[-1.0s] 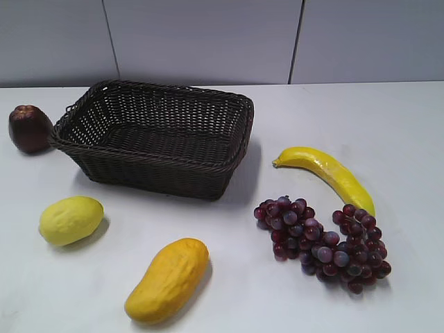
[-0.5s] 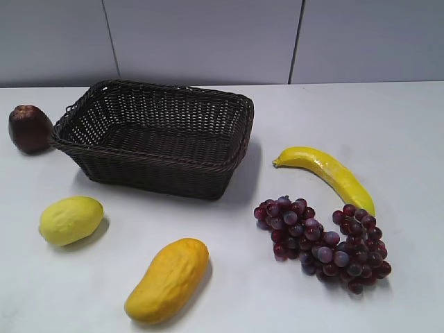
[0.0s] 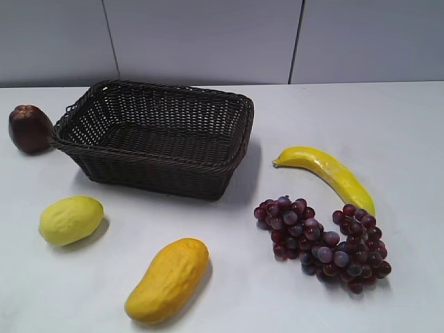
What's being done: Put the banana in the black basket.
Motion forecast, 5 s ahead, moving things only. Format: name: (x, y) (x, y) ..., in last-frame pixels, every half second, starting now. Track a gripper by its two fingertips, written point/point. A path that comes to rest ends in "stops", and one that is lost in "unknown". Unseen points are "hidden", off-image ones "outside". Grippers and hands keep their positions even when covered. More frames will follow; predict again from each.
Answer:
yellow banana: (330, 173) (330, 173) (330, 173) (330, 173) (330, 173) (330, 173) (331, 162) (333, 144) (294, 47) (202, 38) (169, 121)
robot's right gripper: outside outside (426, 110)/outside (370, 105)/(407, 96) (326, 160)/(355, 146) (317, 175)/(344, 161) (323, 182)/(339, 173) (328, 158)/(343, 149) (293, 50)/(311, 46) (192, 49)/(209, 39) (173, 104)/(191, 90)

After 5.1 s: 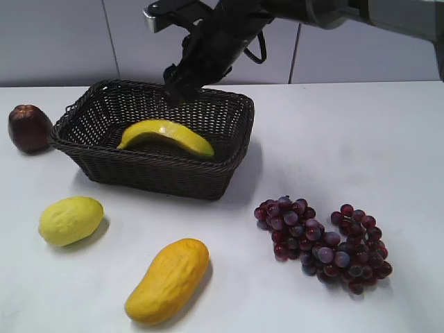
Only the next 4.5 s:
robot's right gripper: (171, 105)/(193, 89) (185, 94)/(210, 72) (254, 34)/(287, 10) (314, 42)/(356, 19) (428, 189)/outside outside outside stops

